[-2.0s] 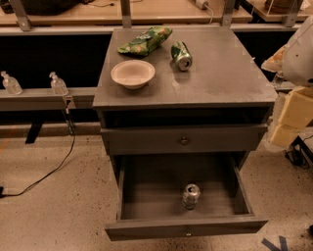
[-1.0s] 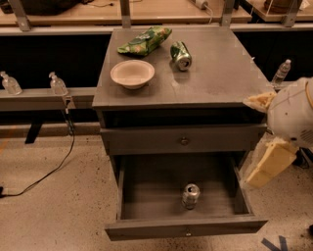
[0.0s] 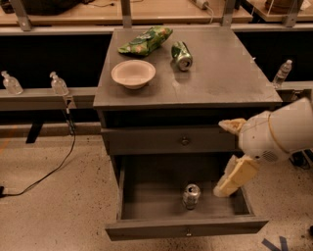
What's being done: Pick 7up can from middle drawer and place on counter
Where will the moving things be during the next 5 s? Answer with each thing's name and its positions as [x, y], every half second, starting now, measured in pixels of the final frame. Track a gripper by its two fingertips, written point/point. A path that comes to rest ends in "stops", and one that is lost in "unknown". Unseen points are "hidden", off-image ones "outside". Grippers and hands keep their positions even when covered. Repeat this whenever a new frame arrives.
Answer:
robot gripper: [220, 124]/[217, 193] [194, 139]/[185, 196] [188, 144]/[176, 194] [186, 148]/[175, 197] [184, 152]/[175, 200] [190, 160]/[176, 205] [196, 167]/[177, 210] [199, 171]/[179, 209] [197, 175]/[178, 206] [196, 178]/[178, 203] [195, 179]/[182, 198]

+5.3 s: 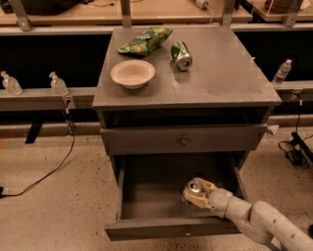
silver 7up can: [192, 192] [204, 184] [215, 175] [232, 157] [246, 140] [257, 124] [262, 118] [256, 102] [245, 87] [235, 76] [231, 74]
robot gripper: [194, 180]/[184, 194] [205, 170]/[195, 186] [217, 160]/[205, 177] [233, 140]/[226, 159] [246, 122]/[241, 141] [257, 103]/[254, 124] [261, 97]/[259, 118] [255, 81]/[253, 102] [242, 65]/[242, 86] [231, 55]/[230, 74] [227, 54]/[225, 70]

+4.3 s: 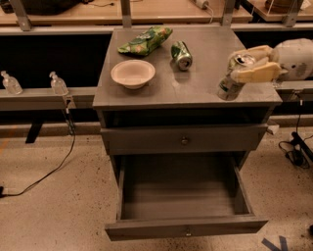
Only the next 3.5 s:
silver 7up can: [236, 77] [232, 75] [228, 73] [227, 68] [229, 60] [229, 65] [229, 69] [230, 71]
robot gripper: [232, 55]/[232, 76] [229, 54]/[227, 71] [225, 54]/[222, 67] [224, 50]/[219, 60] [227, 43]/[221, 50] [226, 48]/[219, 56] [227, 51]/[217, 59] [229, 52]/[215, 61]

